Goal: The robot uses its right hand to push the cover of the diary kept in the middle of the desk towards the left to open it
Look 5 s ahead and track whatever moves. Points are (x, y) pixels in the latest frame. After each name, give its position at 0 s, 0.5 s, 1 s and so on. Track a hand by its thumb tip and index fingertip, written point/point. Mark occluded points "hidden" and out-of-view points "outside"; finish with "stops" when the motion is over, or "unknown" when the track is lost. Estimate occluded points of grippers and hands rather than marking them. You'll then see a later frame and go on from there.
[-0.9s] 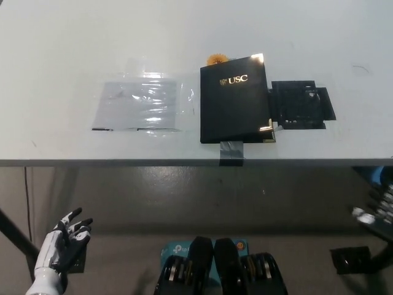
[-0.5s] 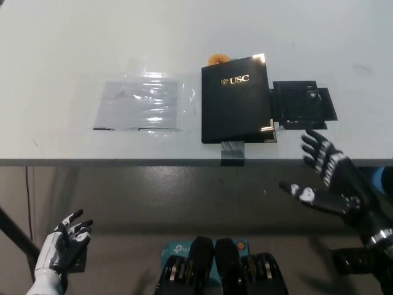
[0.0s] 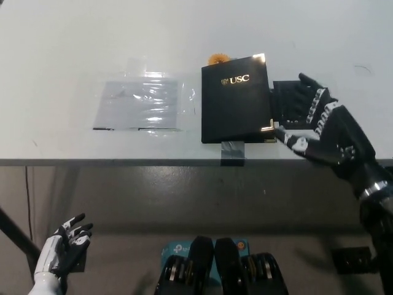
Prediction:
black USC diary: (237, 100) (237, 100) (237, 100) (232, 99) (232, 95) (229, 96) (212, 98) (200, 102) (199, 105) (201, 102) (202, 101)
left hand: (88, 240)/(84, 215) (87, 241)/(85, 216) (83, 237)/(84, 216) (68, 212)/(85, 219) (71, 213)/(88, 221) (80, 210)/(95, 218) (86, 207)/(102, 215) (91, 203)/(105, 212) (95, 200)/(106, 209) (90, 206)/(103, 215) (92, 211)/(104, 220)
right hand: (275, 131)/(300, 75) (293, 97)/(318, 71) (274, 96)/(289, 92) (265, 89)/(277, 89) (228, 69)/(253, 65) (185, 104)/(215, 87) (159, 134)/(190, 96) (164, 154)/(174, 103) (170, 161)/(167, 114) (187, 134)/(185, 74) (212, 118)/(220, 55)

